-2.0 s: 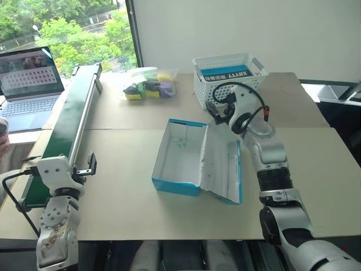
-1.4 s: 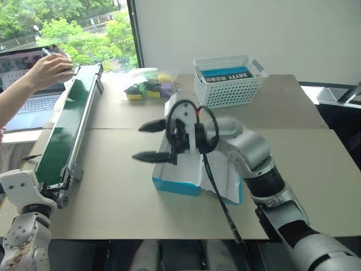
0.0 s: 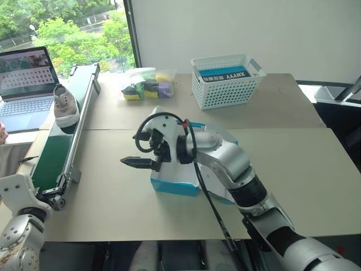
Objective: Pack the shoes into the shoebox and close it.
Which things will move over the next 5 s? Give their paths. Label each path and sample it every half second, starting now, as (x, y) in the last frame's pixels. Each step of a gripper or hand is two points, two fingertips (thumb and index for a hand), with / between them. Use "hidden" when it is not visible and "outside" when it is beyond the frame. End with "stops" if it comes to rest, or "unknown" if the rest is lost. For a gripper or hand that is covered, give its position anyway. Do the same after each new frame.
grey sneaker with white sole: (66, 107) (58, 129) (46, 158) (45, 160) (60, 123) (140, 113) (138, 114) (131, 116) (137, 107) (137, 99) (138, 89)
left gripper: (25, 178)/(64, 173) (24, 177)/(63, 172) (25, 178)/(63, 173) (26, 176)/(55, 172) (48, 145)/(74, 141) (124, 131)/(145, 132) (121, 131)/(143, 133) (112, 135)/(135, 136) (120, 124)/(142, 127) (119, 119)/(142, 122) (118, 119)/(151, 128)
right gripper: (120, 160)/(132, 137) (123, 157)/(135, 135) (123, 156)/(136, 134) (124, 152)/(138, 131) (127, 122)/(145, 115) (141, 98)/(153, 112) (141, 99)/(153, 113) (141, 101)/(152, 116) (138, 102)/(151, 116) (144, 99)/(149, 107) (147, 90)/(151, 97)

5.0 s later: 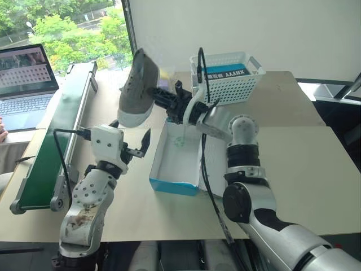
grey sneaker with white sole: (138, 89) (176, 112) (189, 137) (189, 144) (189, 151) stops
grey sneaker with white sole: hidden (14, 81) (44, 69) (57, 71) (70, 74) (71, 83) (65, 99) (57, 121) (48, 144) (41, 163) (64, 137)
left gripper: (118, 119)/(151, 128) (117, 134)/(143, 148) (104, 143)/(129, 156) (72, 150)/(102, 155) (40, 157)/(74, 154) (22, 167)/(58, 165) (18, 173)/(55, 172) (21, 172)/(58, 169) (23, 170)/(61, 166) (25, 167)/(55, 168) (48, 145)/(77, 144)
right gripper: (147, 90)/(151, 97) (179, 110)/(183, 114) (185, 134)/(189, 134) (170, 143)/(175, 133) (154, 152)/(161, 133) (143, 167)/(148, 144) (133, 171)/(140, 146) (133, 171)/(141, 148) (133, 170)/(142, 147) (133, 168)/(143, 146) (137, 155)/(148, 140)
human hand: (2, 121)/(7, 132) (10, 85)/(20, 94) (40, 56)/(52, 63) (52, 59)/(64, 63) (64, 62)/(77, 63) (58, 61)/(69, 51) outside outside outside outside outside

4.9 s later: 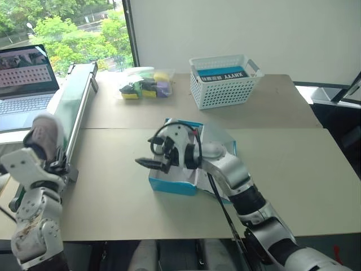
grey sneaker with white sole: (45, 141) (137, 121) (150, 126) (153, 125) (154, 130) (159, 142) (164, 154) (166, 159) (166, 159) (170, 159) (180, 158)
blue shoebox with hinged lid: (196, 160) (196, 160) (196, 160) (196, 160) (196, 160) (194, 159) (192, 158) (191, 158) (191, 158) (193, 157) (206, 153)
left gripper: (30, 148)/(60, 147) (121, 134)/(147, 134) (134, 138)/(158, 140) (136, 137)/(159, 140) (131, 138)/(160, 145) (131, 142)/(158, 151) (131, 146)/(155, 157) (129, 151)/(151, 164) (125, 159)/(145, 174) (109, 156)/(125, 175) (122, 154)/(134, 176)
right gripper: (135, 160)/(147, 141) (147, 132)/(153, 136) (147, 117)/(158, 127) (150, 115)/(159, 124) (153, 121)/(159, 127) (156, 132)/(162, 137) (159, 143)/(165, 147) (167, 157)/(173, 159) (190, 196)/(194, 193) (204, 200)/(208, 196) (224, 182)/(228, 180)

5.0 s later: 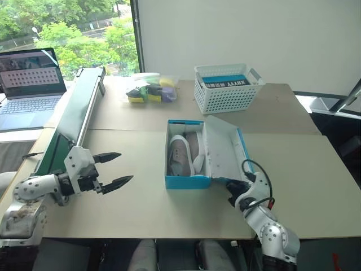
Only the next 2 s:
blue shoebox with hinged lid: (206, 153) (204, 138) (186, 149) stops
left gripper: (122, 154)/(134, 176) (124, 157)/(136, 179) (121, 159)/(135, 180) (115, 158)/(132, 175) (100, 147)/(124, 157)
right gripper: (224, 182)/(228, 180) (234, 156)/(239, 154) (191, 130)/(194, 128) (169, 139)/(173, 136) (177, 132)/(181, 129)

